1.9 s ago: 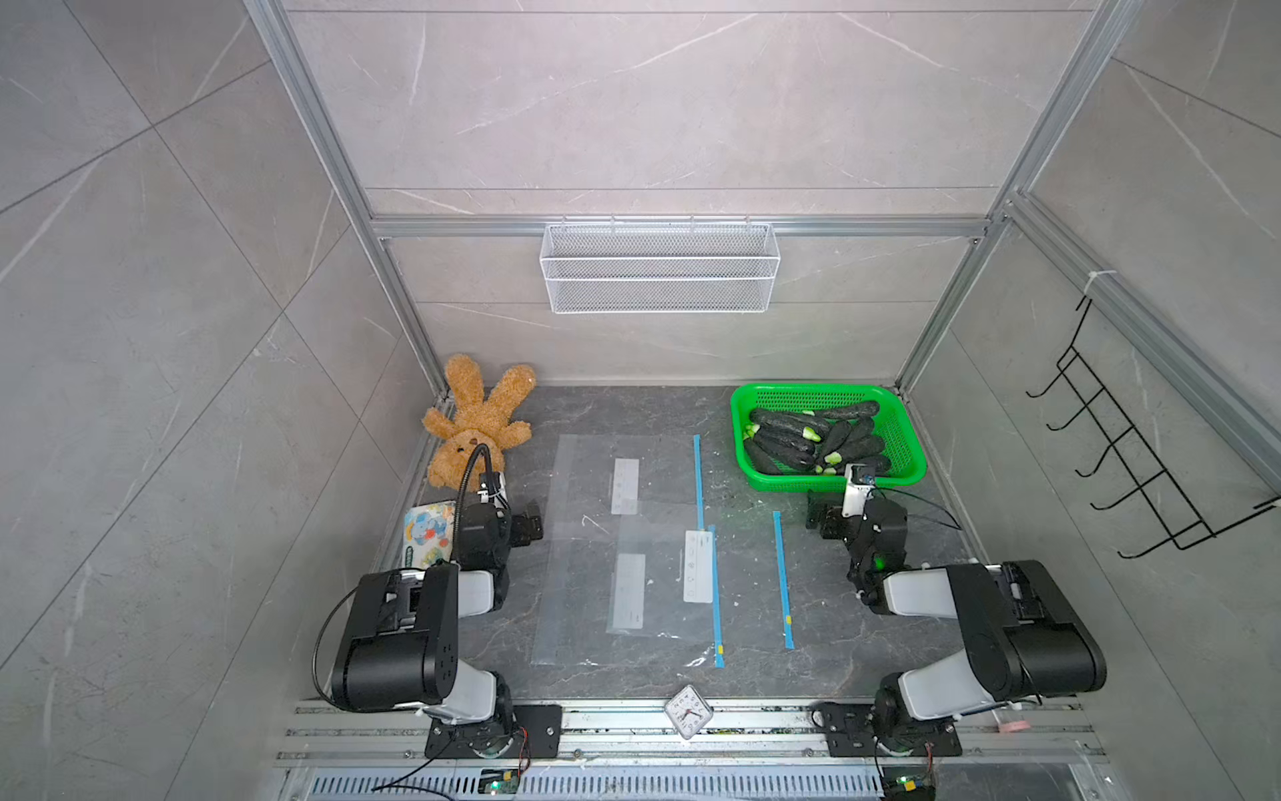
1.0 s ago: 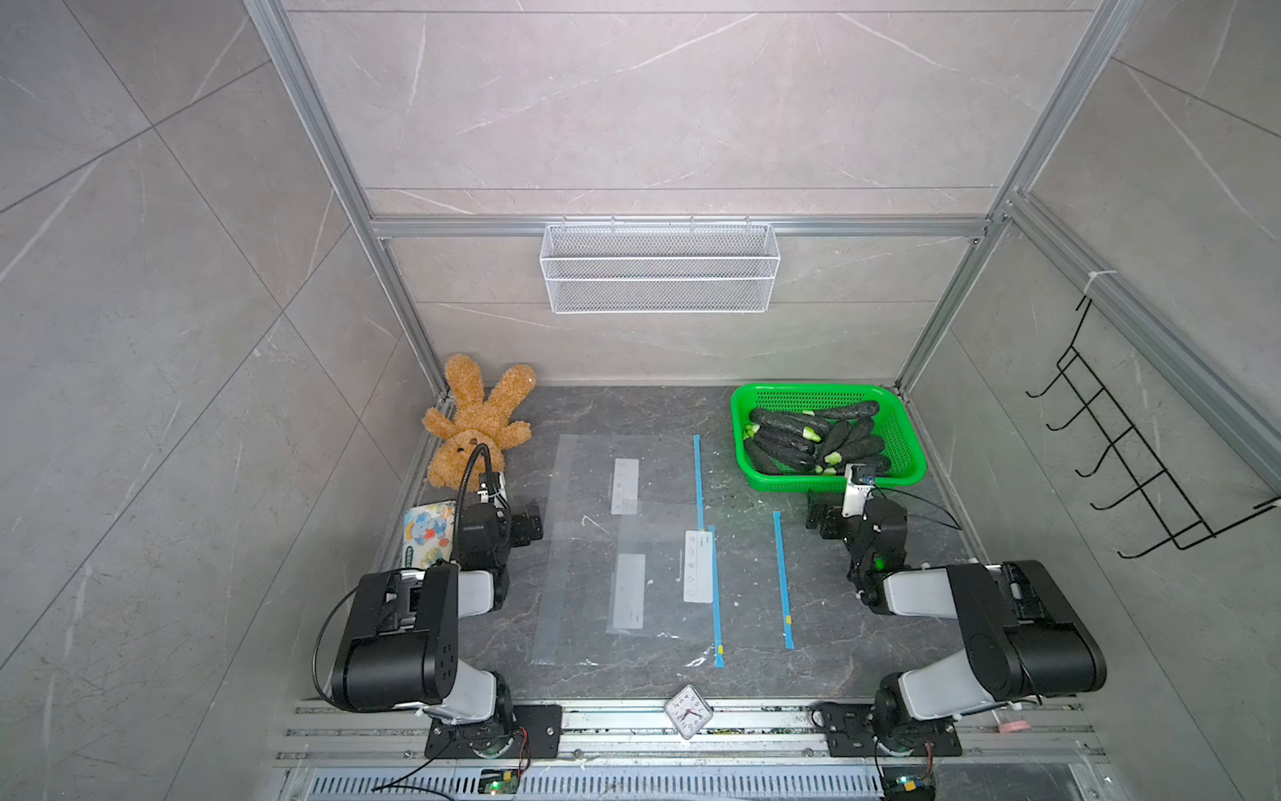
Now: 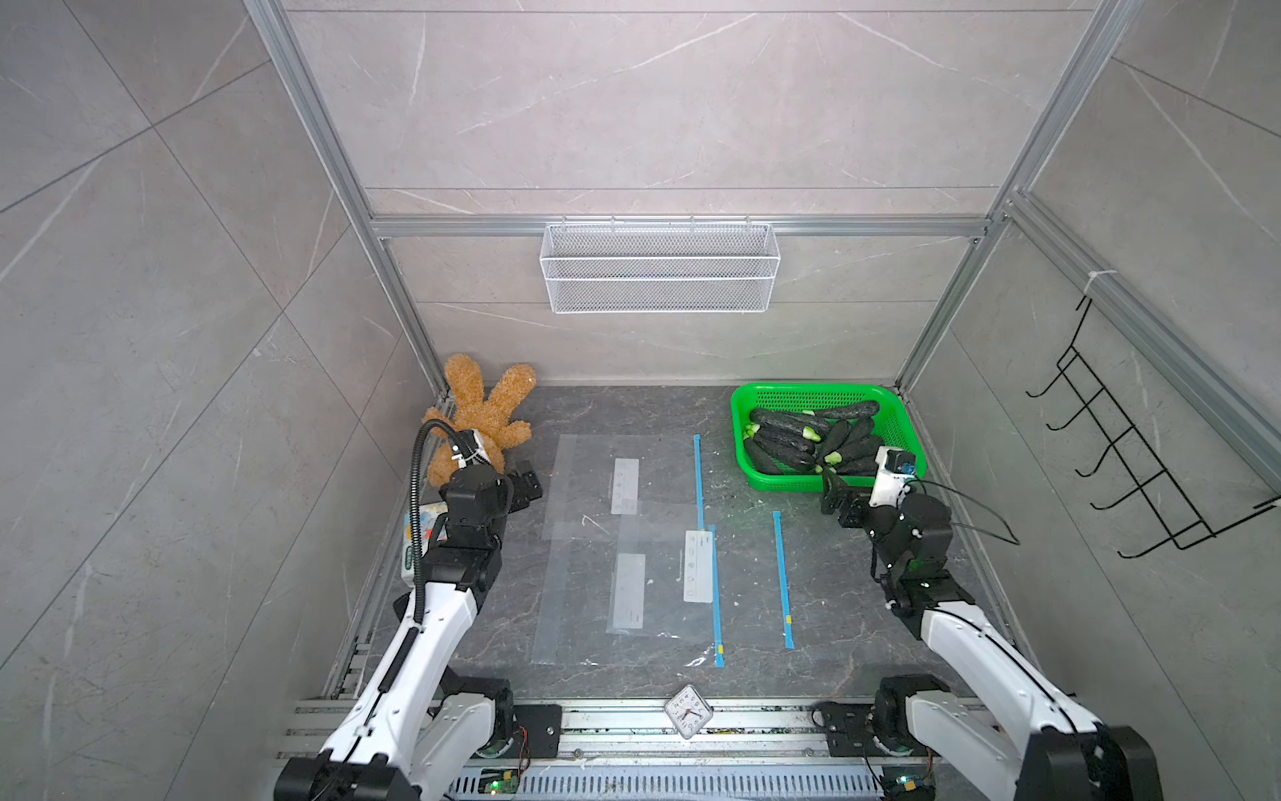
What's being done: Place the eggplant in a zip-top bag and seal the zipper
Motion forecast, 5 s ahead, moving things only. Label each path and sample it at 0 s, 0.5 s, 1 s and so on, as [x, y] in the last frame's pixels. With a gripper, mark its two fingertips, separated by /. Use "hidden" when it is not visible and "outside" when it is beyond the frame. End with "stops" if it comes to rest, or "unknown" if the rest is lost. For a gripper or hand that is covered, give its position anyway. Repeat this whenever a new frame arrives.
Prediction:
clear zip-top bag with blue zipper: [701, 577] [701, 577] [701, 577] [701, 577] [701, 577] [700, 577] [693, 575] [672, 571] [659, 569] stops
robot's left gripper: [473, 477]/[524, 459] [569, 498]/[623, 481] [705, 509]/[759, 511] [737, 545]/[787, 554] [749, 558]/[797, 570] [747, 565]/[790, 576] [754, 567]/[775, 573] [747, 565]/[756, 567] [740, 567]/[740, 567] [737, 552]/[737, 552] [717, 541]/[746, 546]
robot's right gripper: [825, 471]/[874, 474] [821, 450]/[868, 460] [820, 488]/[857, 510] [860, 498]/[898, 531] [866, 496]/[905, 529] [868, 490]/[904, 522] [866, 486]/[900, 517] [863, 486]/[896, 515] [859, 487]/[893, 515] [851, 487]/[885, 513] [841, 489]/[876, 512]

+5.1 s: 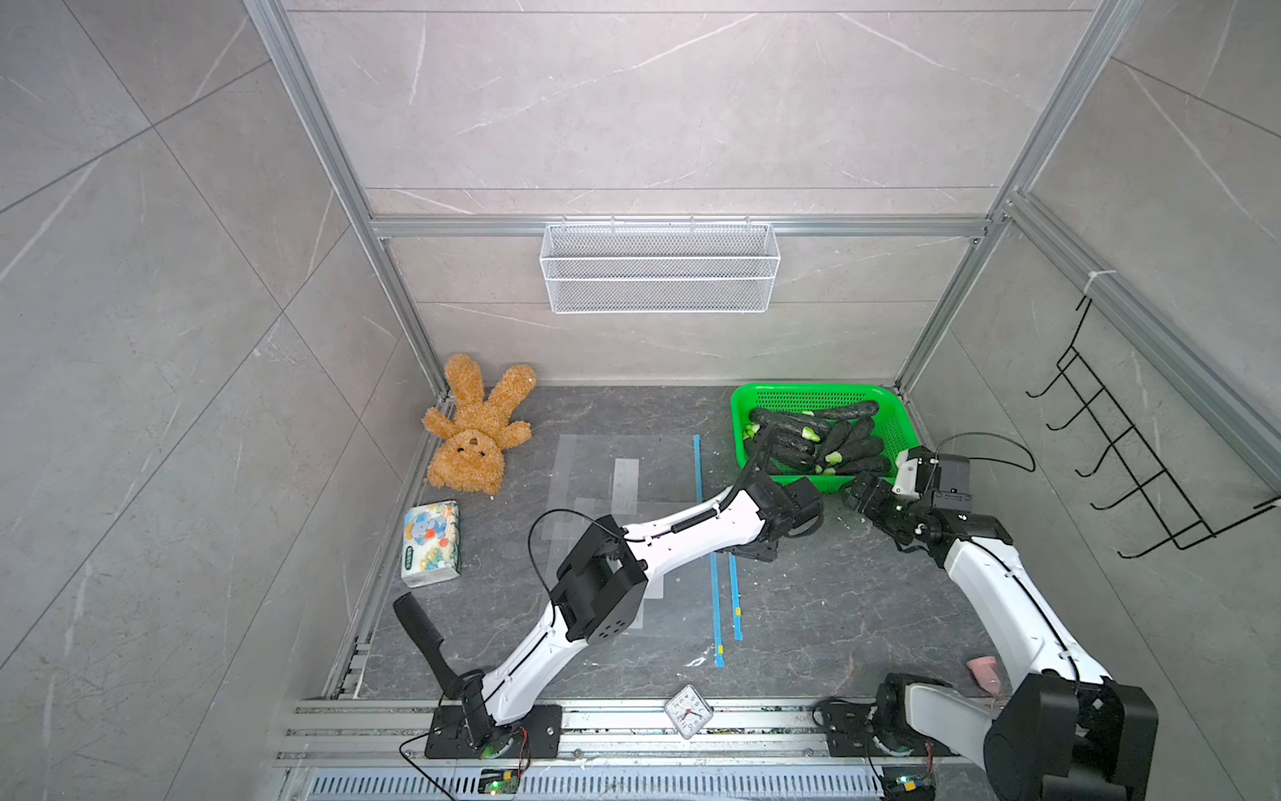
robot's left gripper: [720, 541]/[751, 546] [717, 545]/[742, 548] [720, 551]/[744, 554] [724, 554]/[735, 556] [728, 553]/[728, 553] stops

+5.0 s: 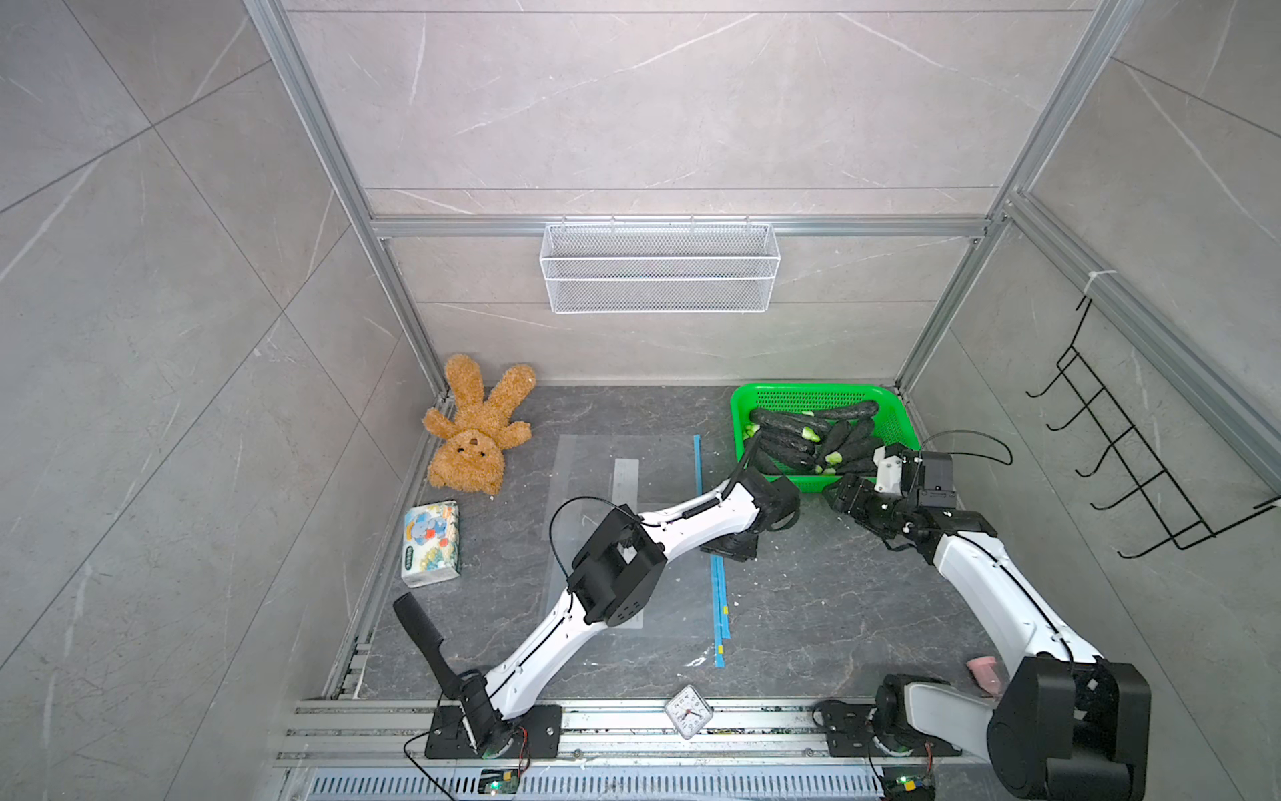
clear zip-top bag with blue zipper: [643, 569] [638, 569] [631, 569] [631, 568] [632, 567] [634, 565] [638, 563] [643, 561] [654, 557] [661, 552] [669, 544]
robot's left gripper: [705, 548]/[724, 552] [713, 551]/[716, 551] [710, 550]/[711, 550] [707, 539]/[708, 540] [706, 538]/[706, 538] [706, 535]/[706, 536] [709, 531]/[709, 531] [711, 529]/[711, 529] [703, 525]/[710, 525] [695, 529]/[701, 529] [695, 518]/[695, 518]
robot's right gripper: [824, 491]/[852, 508] [824, 491]/[852, 508] [821, 492]/[849, 508] [800, 499]/[825, 511] [756, 532]/[771, 538] [726, 545]/[738, 550] [713, 548]/[724, 553] [715, 543]/[716, 544] [720, 533]/[721, 534] [718, 526]/[719, 526] [721, 512]/[722, 512]

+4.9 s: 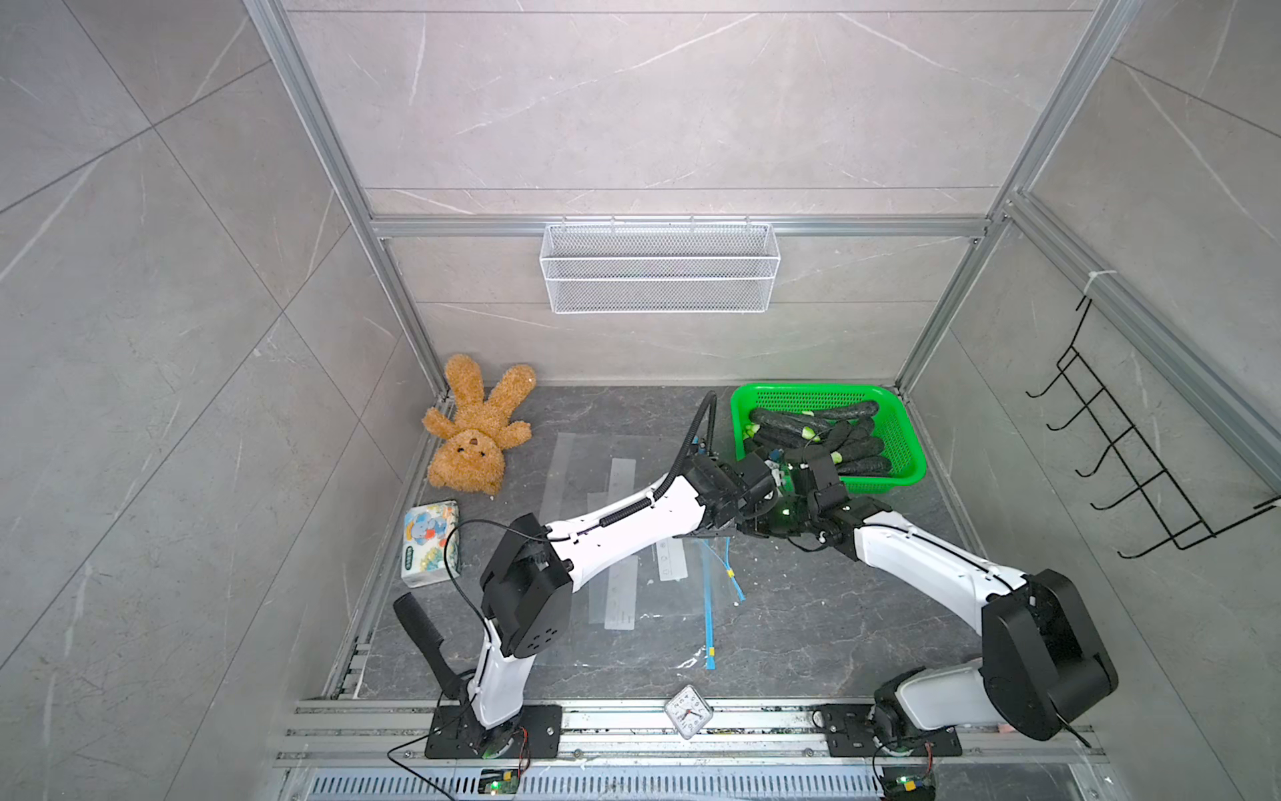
clear zip-top bag with blue zipper: [667, 547] [680, 533] [667, 520] [657, 511] stops
robot's left gripper: [695, 521]/[696, 521] [691, 508]/[691, 508] [679, 490]/[679, 490] [671, 477]/[671, 477] [678, 480]/[678, 480] stops
robot's right gripper: [720, 518]/[721, 518] [724, 497]/[725, 497] [715, 474]/[724, 474] [770, 407]/[796, 417] [769, 398]/[796, 397] [766, 424]/[789, 420] [763, 424]/[785, 419] [763, 440]/[780, 435] [775, 434]/[784, 432] [788, 418]/[798, 416] [788, 417]/[797, 418]

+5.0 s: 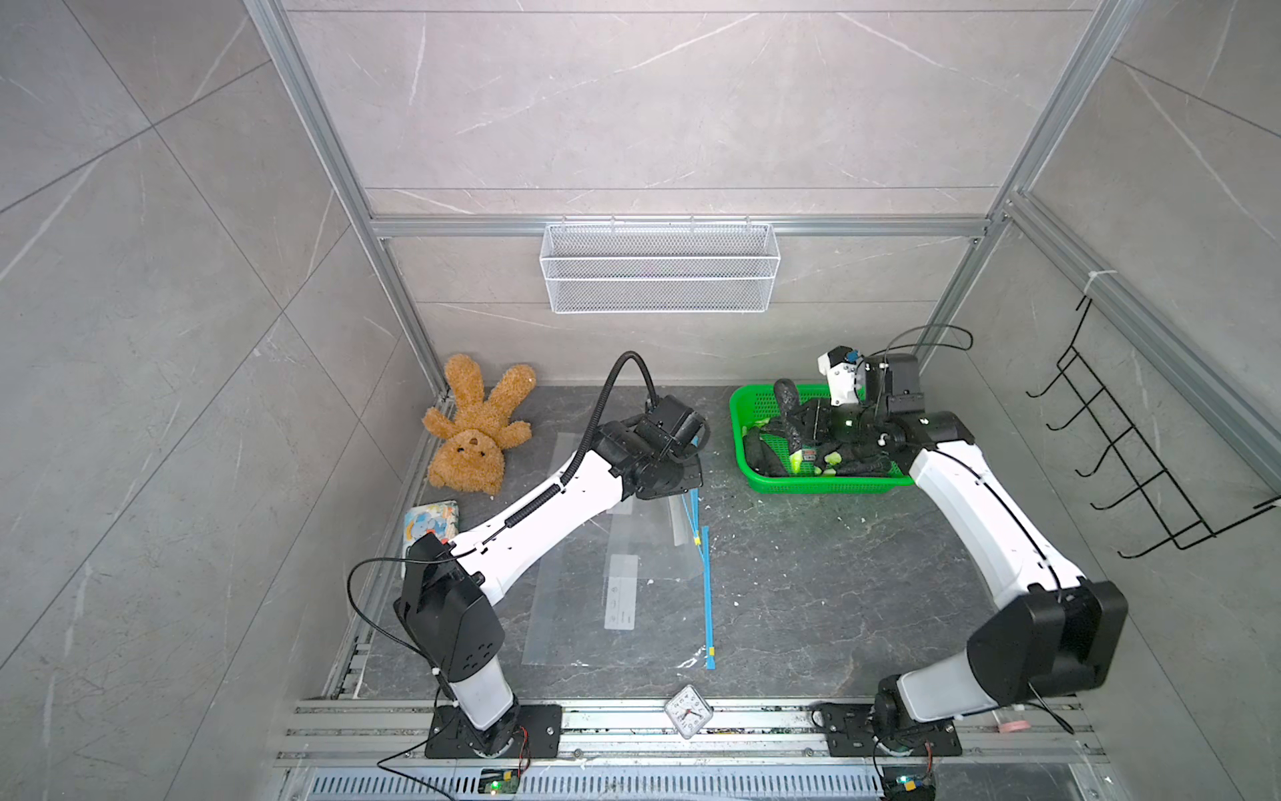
clear zip-top bag with blue zipper: [660, 509] [673, 509] [677, 507] stops
dark eggplant with green stem: [791, 421] [737, 433] [730, 434] [724, 436] [719, 437] [719, 453] [719, 457] [719, 457] [715, 456] [705, 455] hidden
robot's left gripper: [682, 478]/[683, 478] [694, 469]/[694, 469] [699, 464]/[699, 464] [703, 463]/[703, 463] [705, 464]/[705, 464] [707, 457]/[708, 457] stops
robot's right gripper: [788, 417]/[797, 418] [738, 426]/[744, 429] [726, 420]/[731, 423] [718, 431]/[724, 434] [720, 430]/[728, 431] [713, 448]/[721, 447] [715, 459]/[729, 456] [726, 442]/[749, 439] [718, 453]/[737, 452] [719, 456]/[733, 456] [771, 417]/[791, 426]

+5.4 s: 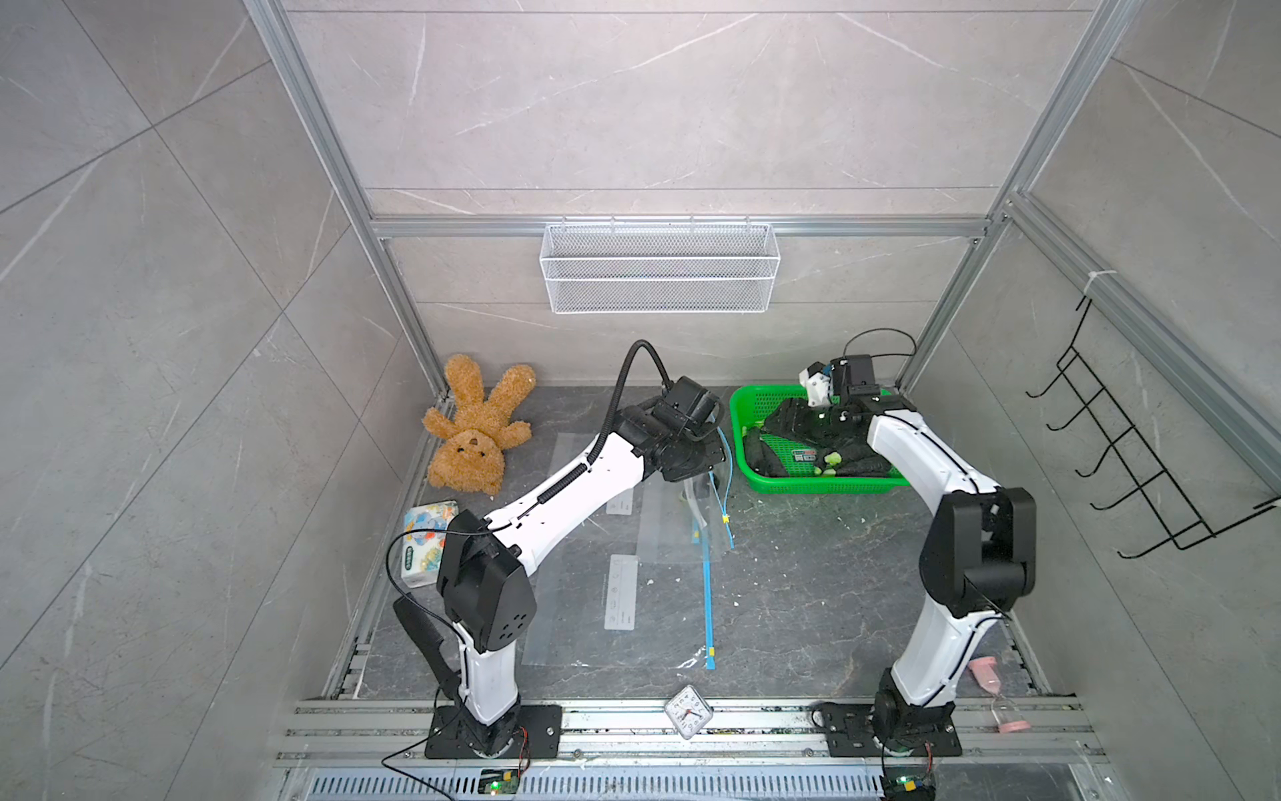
dark eggplant with green stem: [773, 441] [773, 441] [773, 440] [774, 435] [773, 426] [746, 422] [734, 429] [729, 438] stops
robot's right gripper: [766, 422]/[788, 431] [749, 426]/[770, 435] [742, 438]/[762, 445] [750, 440]/[760, 443] [776, 414]/[786, 417] [732, 415]/[742, 416] [720, 409]/[730, 411] [722, 423]/[732, 426] [717, 433]/[728, 434] [709, 435]/[728, 435] [724, 426]/[749, 426]

